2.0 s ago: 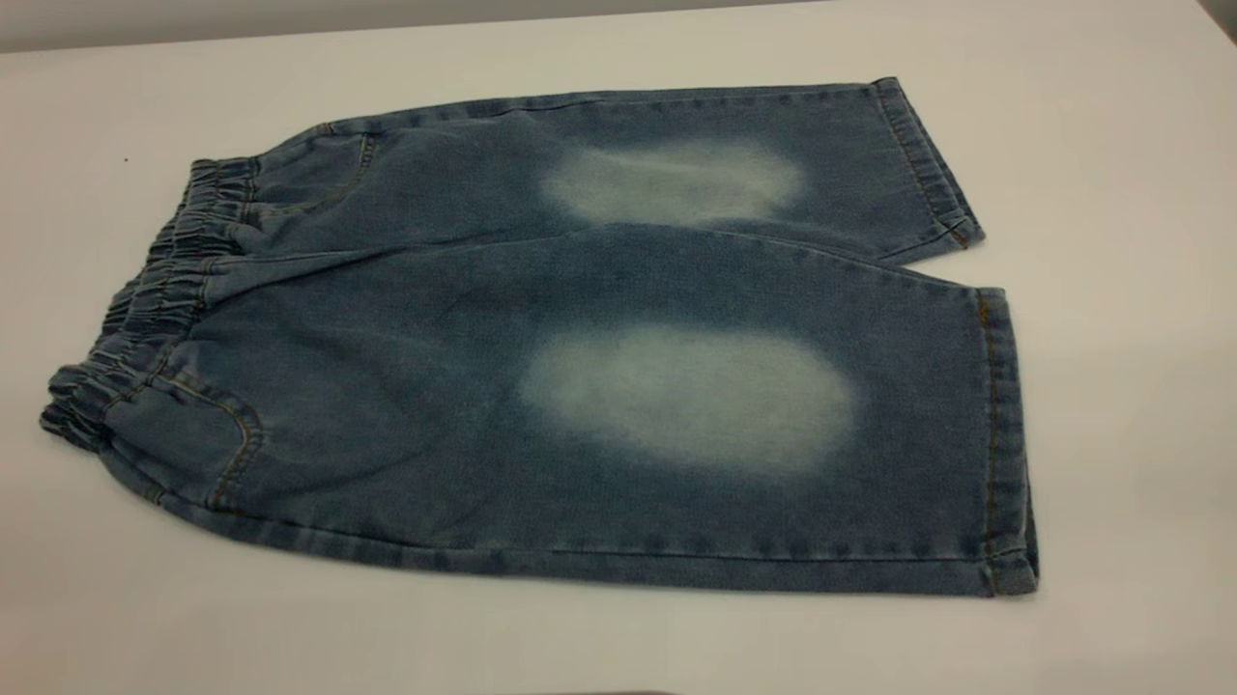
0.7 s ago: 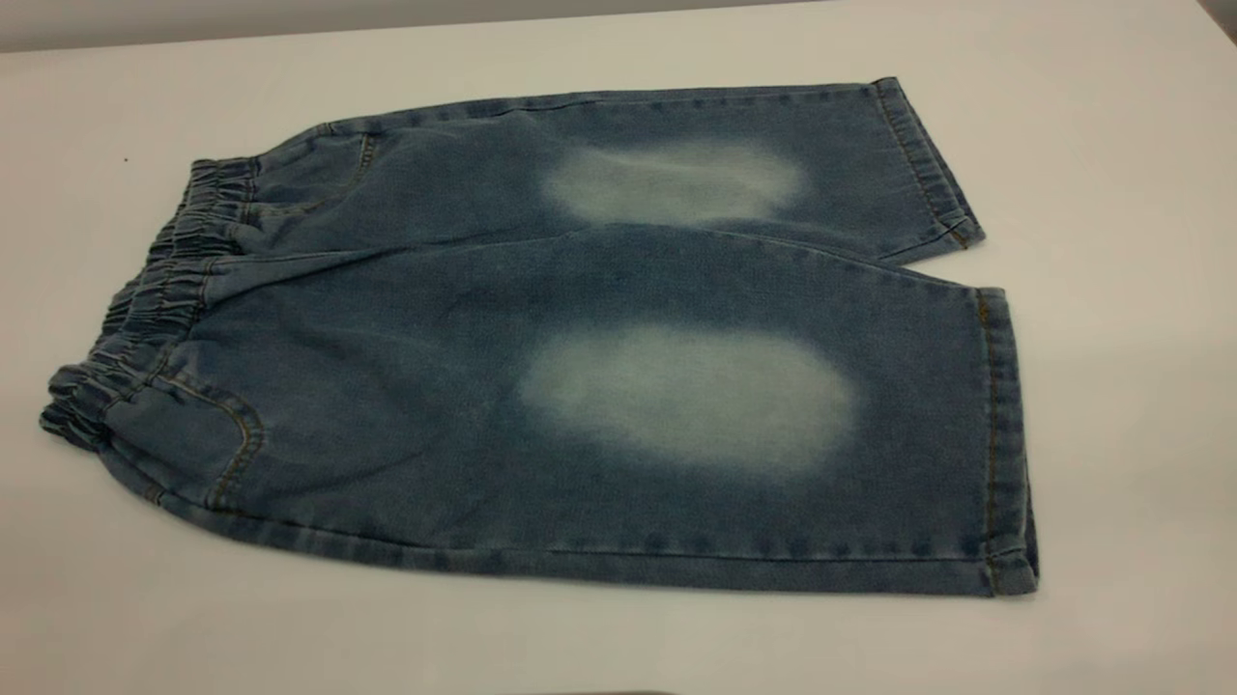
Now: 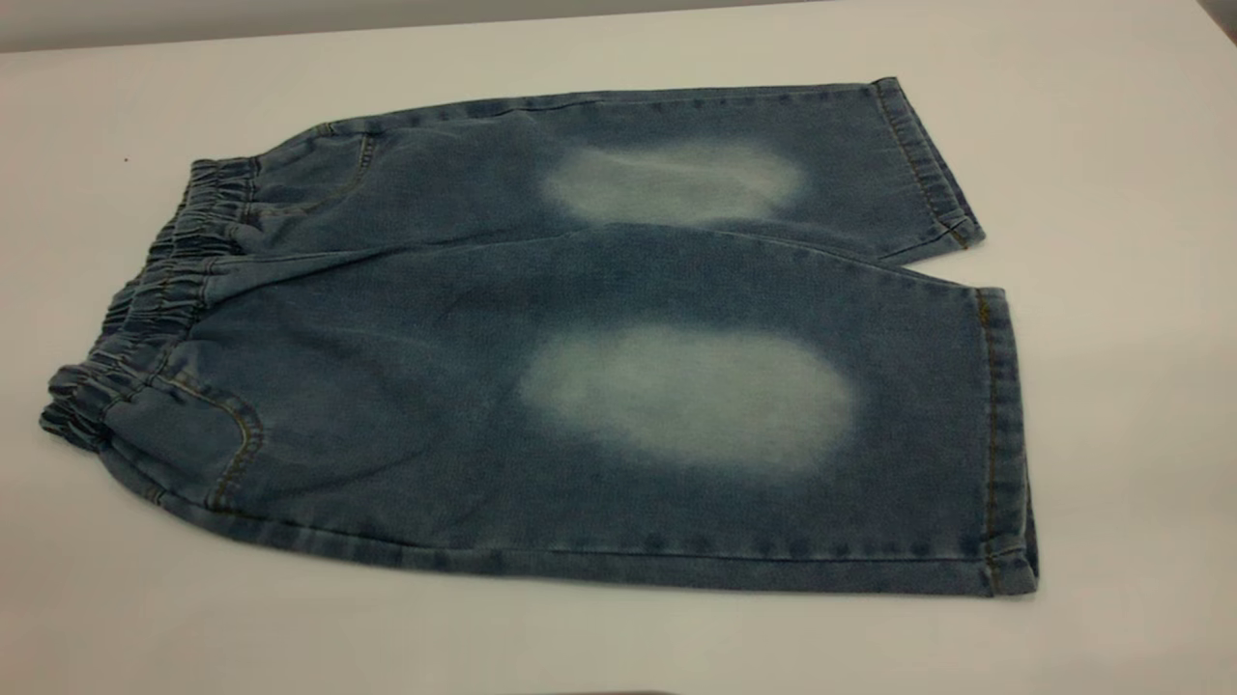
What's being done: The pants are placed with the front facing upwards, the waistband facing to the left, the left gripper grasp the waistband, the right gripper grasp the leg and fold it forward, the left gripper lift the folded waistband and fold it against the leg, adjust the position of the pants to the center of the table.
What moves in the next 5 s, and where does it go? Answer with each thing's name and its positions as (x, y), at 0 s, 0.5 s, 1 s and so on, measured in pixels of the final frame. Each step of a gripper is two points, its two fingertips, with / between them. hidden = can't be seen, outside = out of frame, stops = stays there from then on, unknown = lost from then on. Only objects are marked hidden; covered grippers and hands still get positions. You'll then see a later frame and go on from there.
blue denim pants: (572, 344) (572, 344) (572, 344) (572, 344) (572, 344) (572, 344) (572, 344) (582, 344) (592, 344) stops
robot's left gripper: outside outside outside outside outside/(65, 363) (5, 450)/(103, 411) (39, 455)/(101, 428) (93, 413)/(107, 408) (155, 308)/(168, 305) (133, 265)/(147, 261) (133, 265)/(147, 262)
robot's right gripper: outside outside (1230, 129)/outside (1092, 181)/(1180, 222) (1078, 143)/(1164, 188) (1078, 142)/(1164, 187) (1077, 142)/(1163, 187) (1064, 264)/(1152, 327) (1037, 488)/(1132, 543) (971, 581)/(1055, 641) (926, 574)/(997, 639)

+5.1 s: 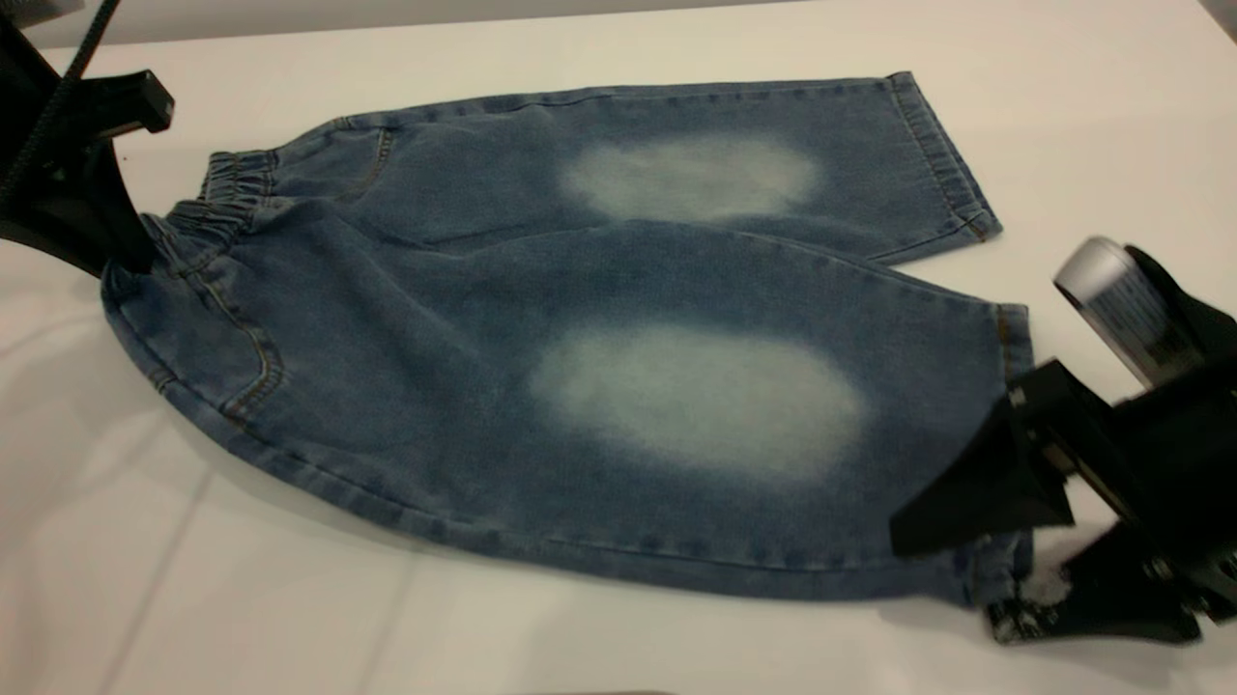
blue denim pants: (599, 342) (586, 335) (572, 328) (549, 333) (514, 351) stops
robot's left gripper: (133, 264)/(147, 261) (133, 264)/(147, 261) (114, 247)/(128, 243) (63, 322)/(79, 318) (45, 202)/(61, 197) (72, 157)/(87, 151) (73, 173)/(88, 167) stops
robot's right gripper: (913, 552)/(982, 615) (946, 558)/(968, 575) (928, 508)/(930, 511) (976, 379)/(978, 382) (949, 60)/(951, 63) (917, 157)/(920, 160) (775, 248)/(838, 254) (720, 354)/(796, 351) (742, 390)/(819, 382) (773, 394)/(787, 392) (802, 368)/(808, 367)

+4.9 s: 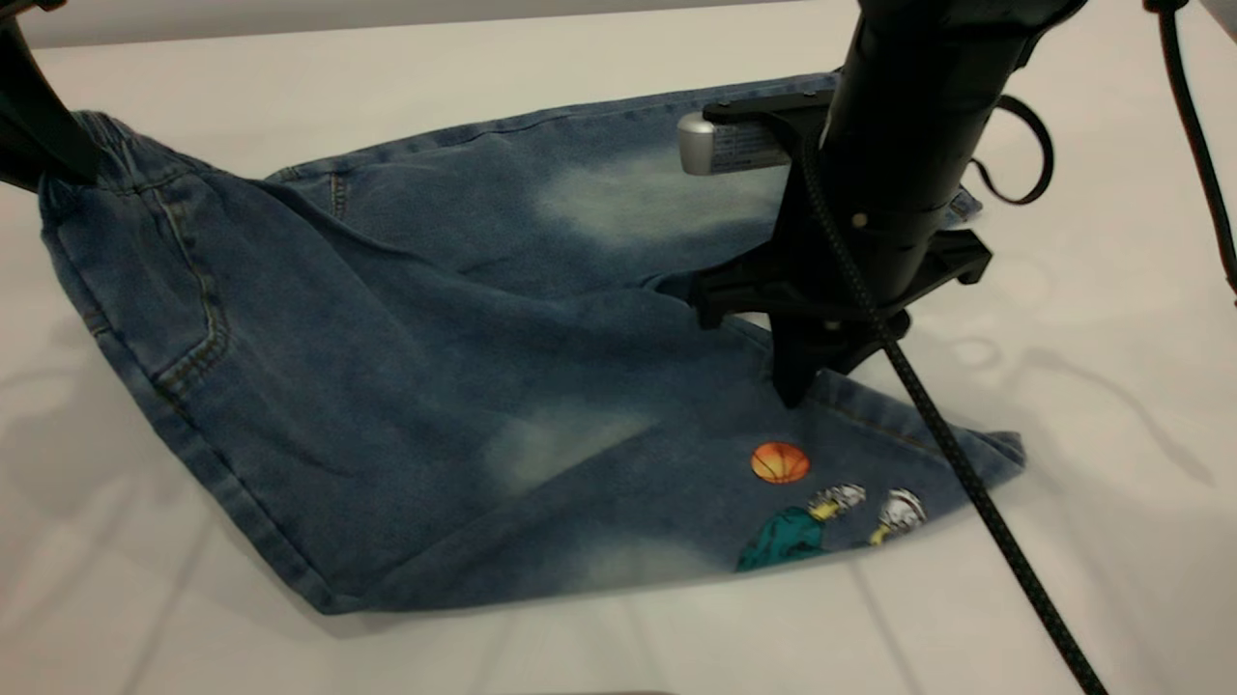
blue denim pants: (516, 349) (520, 336) (521, 337) (517, 343) (519, 348) (522, 353) (522, 353) (520, 350) (522, 342) (533, 320) (540, 244)
robot's left gripper: (73, 172)/(88, 167) (73, 173)/(88, 167) (73, 178)/(89, 173) (73, 180)/(89, 175) (73, 181)/(89, 176) (73, 181)/(89, 176) (73, 182)/(90, 177) (73, 183)/(90, 178) (73, 183)/(90, 178) (73, 184)/(90, 179) (6, 33)/(22, 22)
robot's right gripper: (797, 396)/(802, 395) (819, 296)/(824, 295) (832, 311)/(837, 308) (814, 363)/(825, 359) (793, 377)/(836, 360) (802, 401)/(860, 378) (797, 428)/(857, 402) (821, 414)/(826, 412) (827, 352)/(832, 350) (837, 233)/(842, 230) (877, 125)/(882, 124)

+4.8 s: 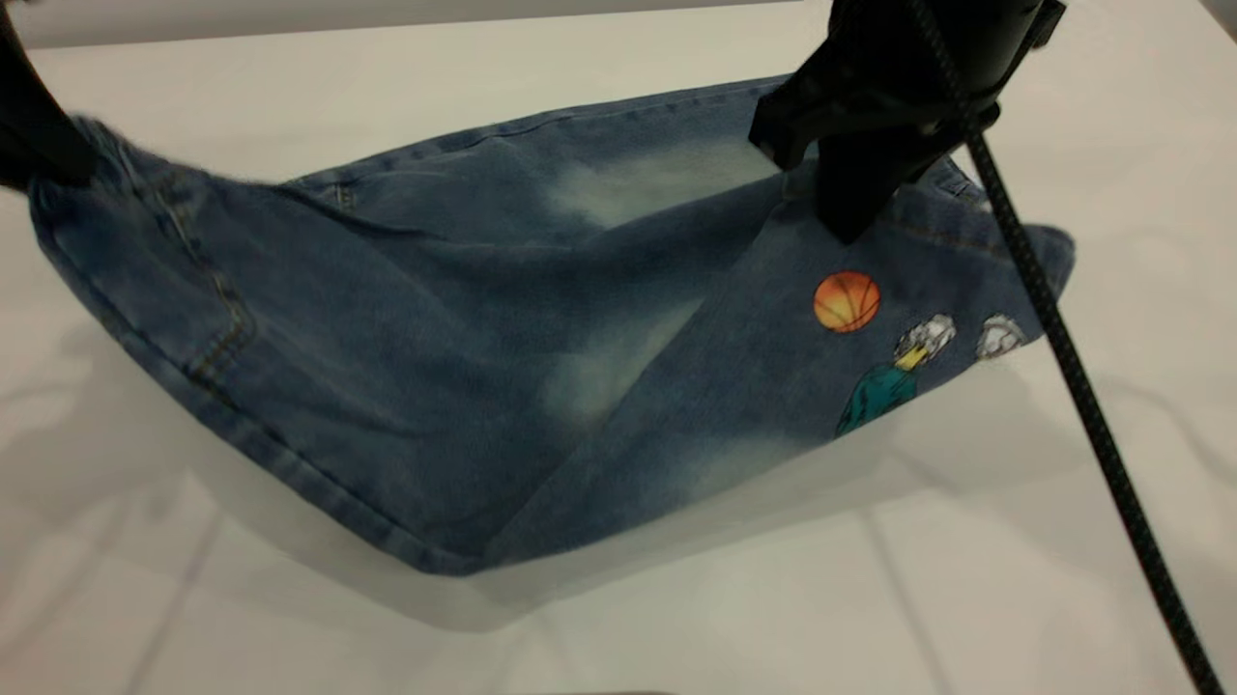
blue denim pants: (539, 311) (542, 179) (571, 209) (586, 221) (588, 208) (595, 191) stops
robot's left gripper: (61, 157)/(79, 150) (26, 75)/(41, 62) (103, 79)/(114, 61) (233, 190)/(238, 172) (232, 205)/(233, 188) (210, 217)/(215, 197) (192, 193)/(220, 131) (218, 46)/outside (337, 103)/(376, 110) (567, 83)/(582, 135) (633, 188)/(629, 248)
robot's right gripper: (856, 215)/(861, 212) (919, 83)/(924, 82) (884, 100)/(889, 100) (830, 117)/(834, 119) (817, 62)/(820, 65) (819, 61)/(831, 72) (786, 17)/(822, 58) outside/(860, 15) outside/(885, 2) outside/(906, 2) outside

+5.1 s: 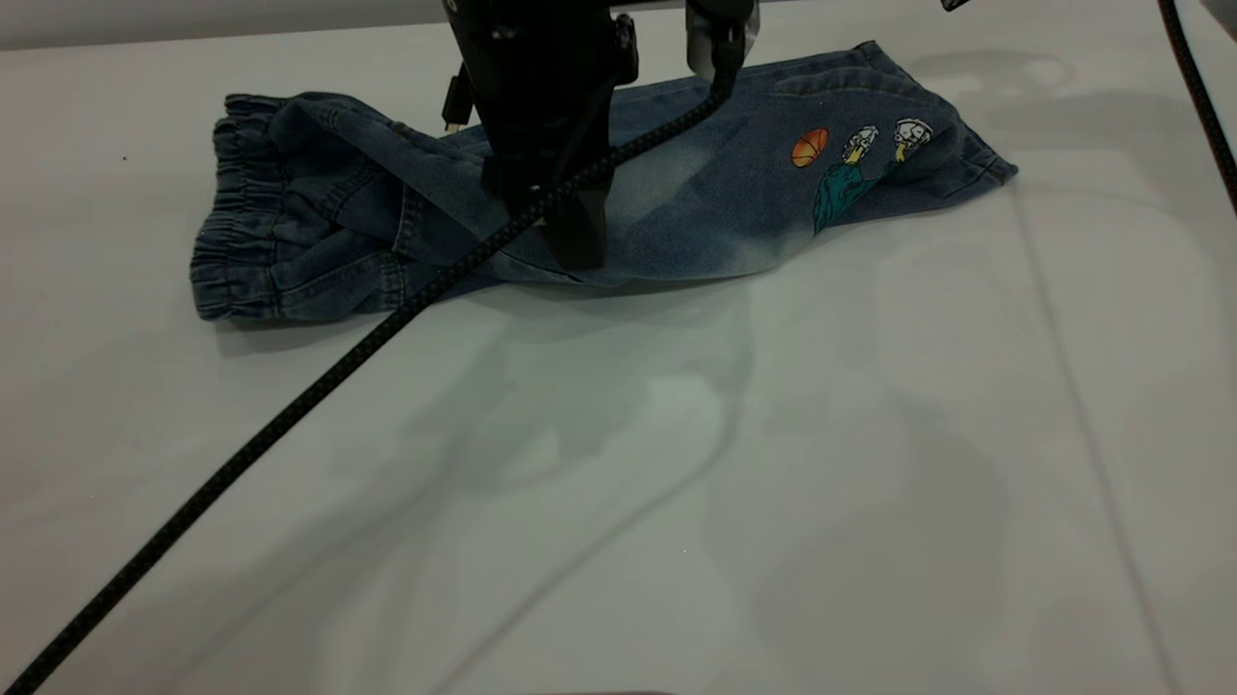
blue denim pants: (586, 193) (586, 193) (582, 185) (578, 181) (573, 170) stops
robot's left gripper: (632, 194)/(628, 253) (649, 232)/(650, 264) (652, 131)/(652, 133) (585, 119)/(586, 120) (573, 59)/(574, 61) (531, 46)/(547, 68) outside outside (170, 193)/(235, 174) (102, 270)/(167, 249) (187, 338)/(267, 289)
robot's right gripper: outside outside/(940, 2) outside/(940, 2) outside/(940, 2) outside/(940, 2) outside/(939, 2) outside outside stops

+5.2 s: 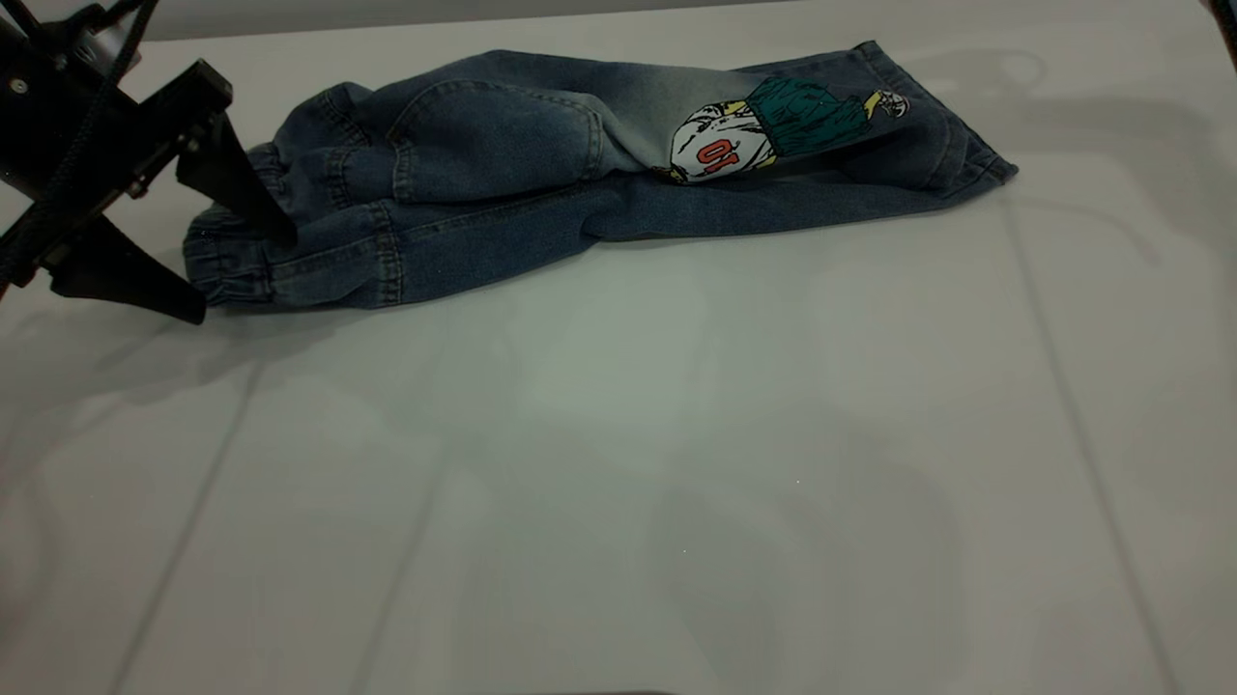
blue denim pants: (572, 168) (568, 166) (565, 167) (562, 168) (541, 168) (499, 169) (458, 170) (485, 173) (540, 182) (573, 193) (580, 189)
robot's left gripper: (210, 313)/(286, 260) (204, 300)/(278, 243) (217, 340)/(282, 288) (232, 292)/(242, 284) (154, 109)/(165, 102) outside outside outside (607, 26)/(618, 25) (601, 73)/(650, 77) outside
robot's right gripper: outside outside outside outside (533, 71)/(584, 85) (410, 232)/(465, 235) (525, 149)/(576, 146) outside outside outside outside

